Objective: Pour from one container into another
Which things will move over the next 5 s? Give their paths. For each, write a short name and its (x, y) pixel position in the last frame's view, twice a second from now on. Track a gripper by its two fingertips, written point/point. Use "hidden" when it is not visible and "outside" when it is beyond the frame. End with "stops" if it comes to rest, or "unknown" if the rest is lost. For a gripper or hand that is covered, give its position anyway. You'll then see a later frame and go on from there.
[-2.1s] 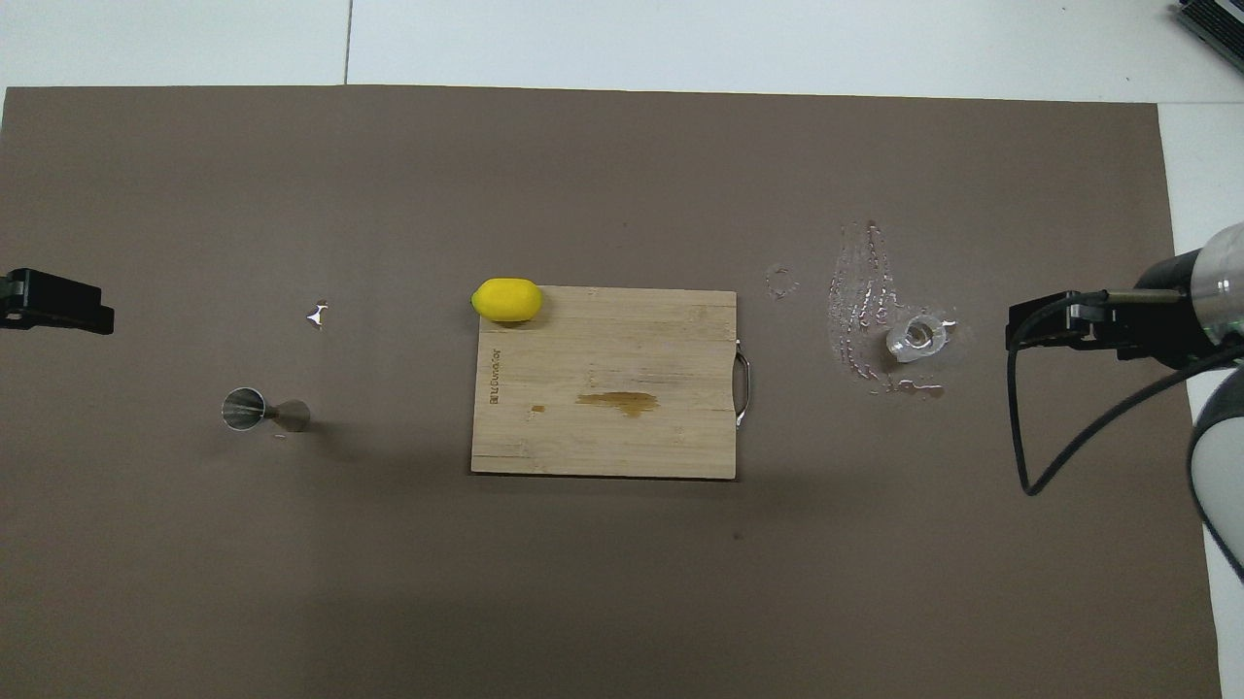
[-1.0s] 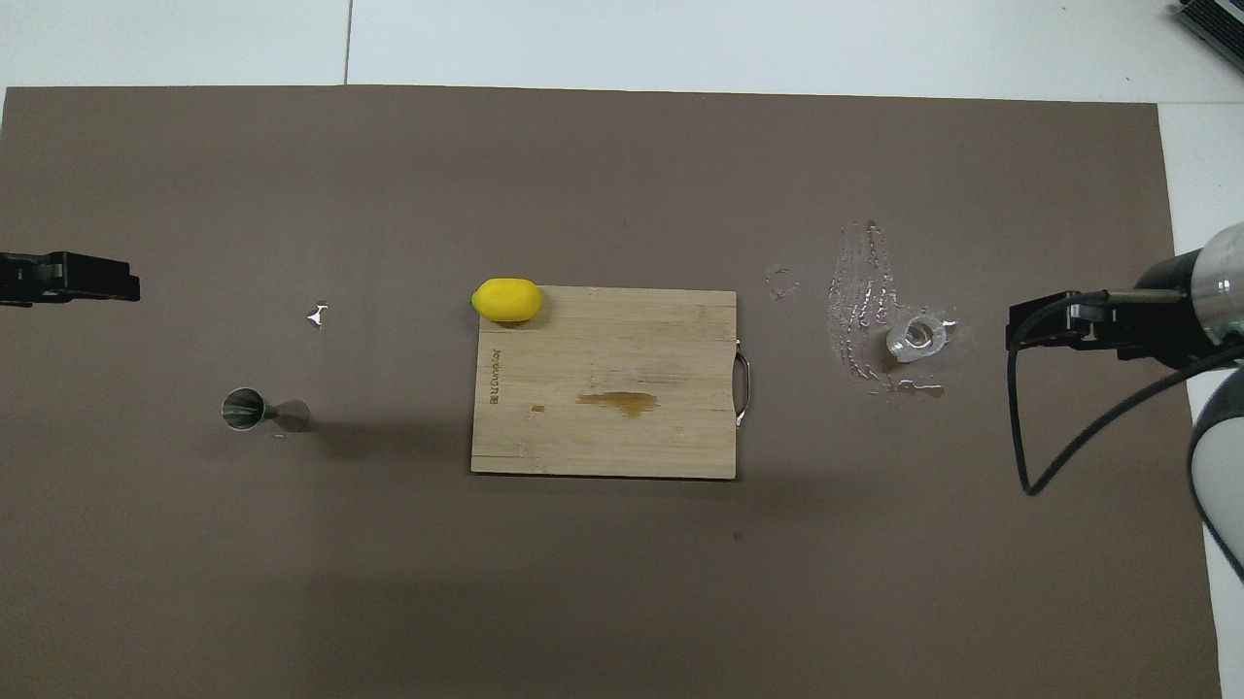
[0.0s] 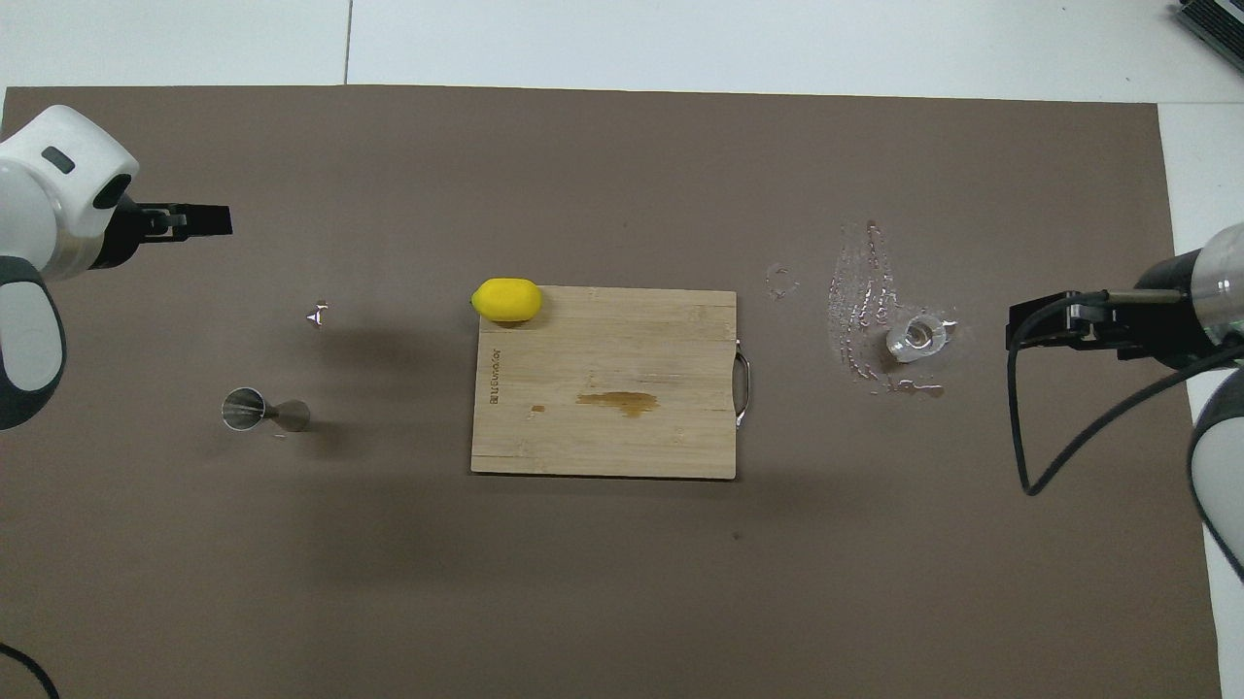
robot's left gripper: (220, 221)/(135, 226) (241, 209)/(155, 213) (276, 245)/(192, 245) (361, 315)/(278, 305) (358, 323)/(280, 311) (265, 311)/(219, 270) (188, 333)/(165, 264) (197, 355)/(188, 279) (195, 389)/(194, 310) (211, 441)/(212, 362) (235, 461)/(235, 385)

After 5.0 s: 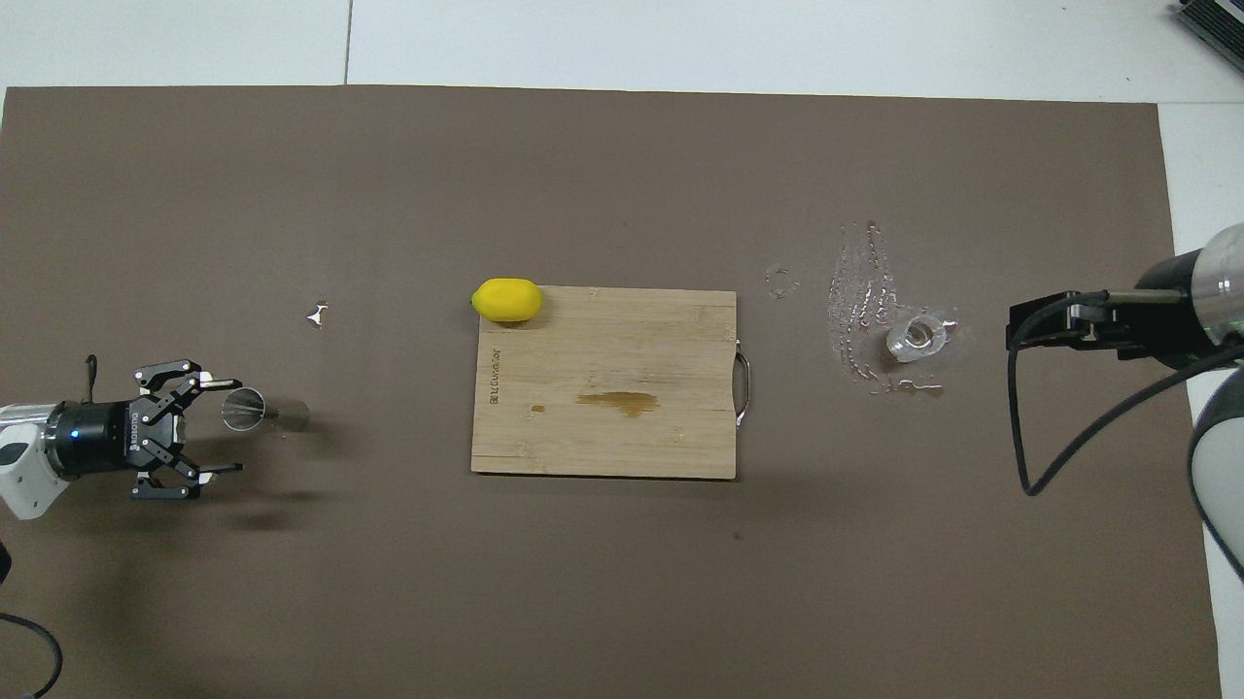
metal jigger: (247, 408) (247, 409) (247, 411) (270, 390) (317, 369) (439, 365) (553, 359) (640, 358) (683, 369) stops
robot's left gripper: (237, 461)/(236, 385) (244, 452)/(241, 381) (256, 433)/(252, 385) (265, 415)/(262, 373) (358, 384)/(363, 340) (452, 386)/(456, 344) (576, 372)/(574, 331) (667, 371)/(659, 331) (699, 384)/(689, 343) (700, 387)/(691, 346) (691, 401)/(675, 338)

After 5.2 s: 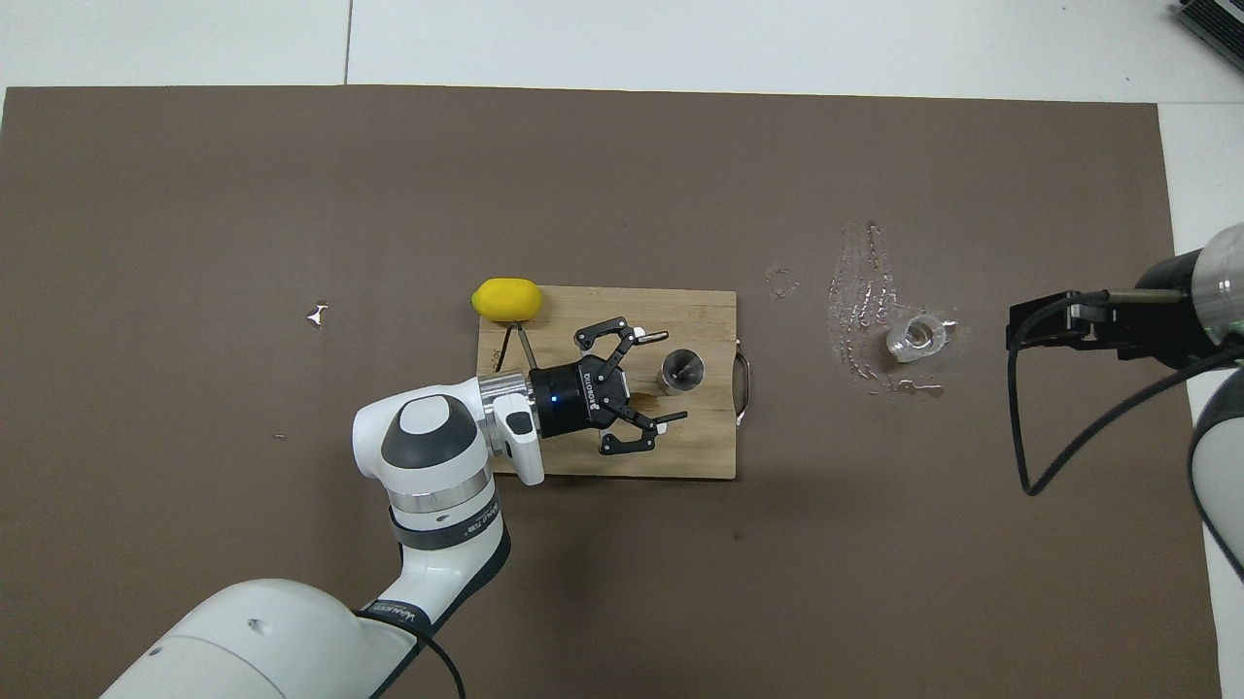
robot's left gripper: (683, 405)/(664, 332) (638, 391)/(621, 319) (564, 395)/(554, 319) (408, 420)/(416, 343) (221, 407)/(249, 329) (142, 382)/(181, 301) (115, 363)/(151, 277) (98, 362)/(123, 275) (41, 340)/(27, 246) (48, 353)/outside (70, 326)/outside
robot's right gripper: (1109, 347)/(1007, 338) (1109, 347)/(1007, 338) (1109, 347)/(1007, 338) (1123, 348)/(1018, 339) (1144, 349)/(1048, 338) (1127, 331)/(1027, 310) (1082, 331)/(1012, 275) (992, 339)/(962, 271) (964, 362)/(952, 296) (919, 374)/(913, 310) (898, 370)/(895, 306)

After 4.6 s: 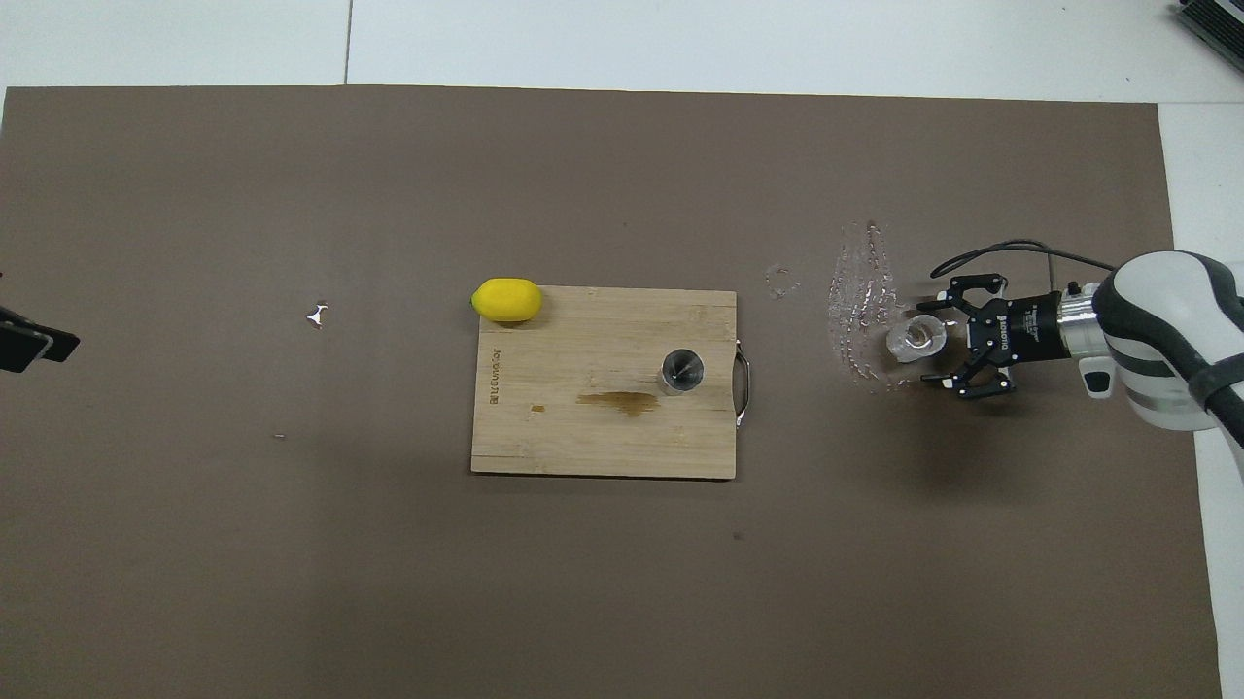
small clear glass: (915, 340) (915, 340) (912, 337) (908, 332) (895, 322) (839, 305) (782, 305) (729, 306) (725, 330) (727, 346) (728, 346)
robot's left gripper: (56, 346)/outside (72, 322)/outside (70, 312)/outside (57, 316)/outside (106, 285)/outside (112, 287)/outside (104, 290)/outside (80, 297)/outside (91, 296)/outside stops
robot's right gripper: (912, 374)/(907, 310) (898, 370)/(895, 305) (891, 364)/(889, 314) (881, 353)/(880, 318) (846, 334)/(846, 297) (764, 326)/(767, 288) (717, 332)/(722, 292) (714, 329)/(718, 287) (715, 351)/(717, 308) (724, 366)/(722, 324) (725, 359)/(723, 317)

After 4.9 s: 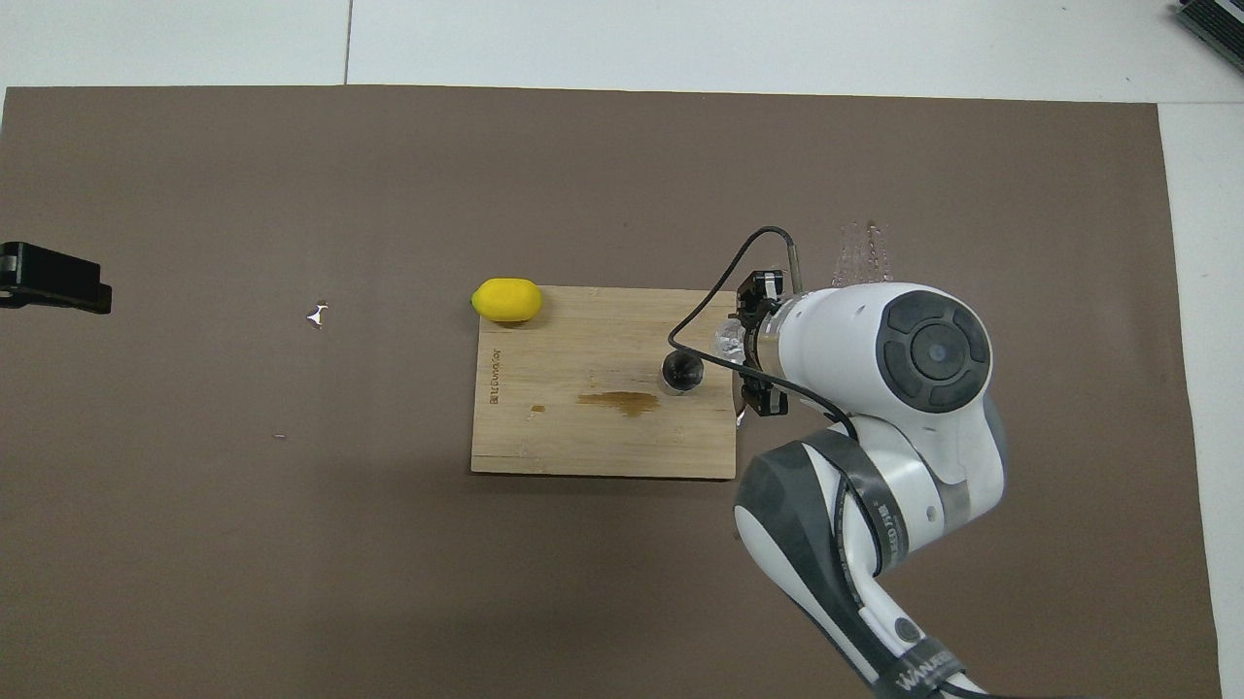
small clear glass: (733, 344) (711, 353) (706, 361) (704, 359) (707, 356) (720, 349) (765, 334) (855, 325) (896, 330) (911, 336) (920, 339)
robot's right gripper: (730, 358)/(729, 316) (711, 367)/(706, 325) (710, 373)/(703, 332) (715, 368)/(709, 327) (709, 371)/(708, 329) (707, 371)/(711, 329) (761, 354)/(767, 314) (842, 345)/(844, 308) (864, 349)/(866, 314) (883, 357)/(885, 322) (892, 357)/(894, 322)

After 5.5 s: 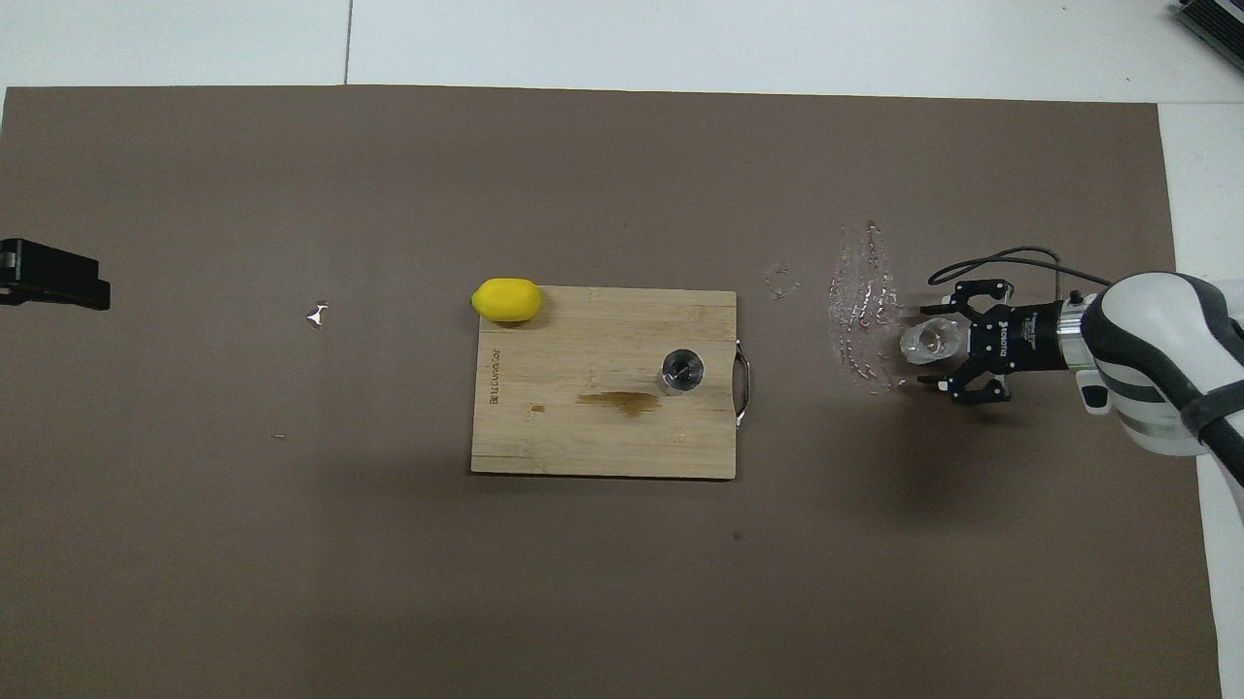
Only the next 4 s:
robot's right gripper: (909, 376)/(911, 314) (923, 370)/(926, 302) (914, 378)/(904, 306) (892, 396)/(853, 336) (919, 366)/(850, 336) (1045, 296)/(950, 280) (1120, 320)/(1017, 306) (1118, 330)/(1013, 319) (1103, 332)/(1000, 320)

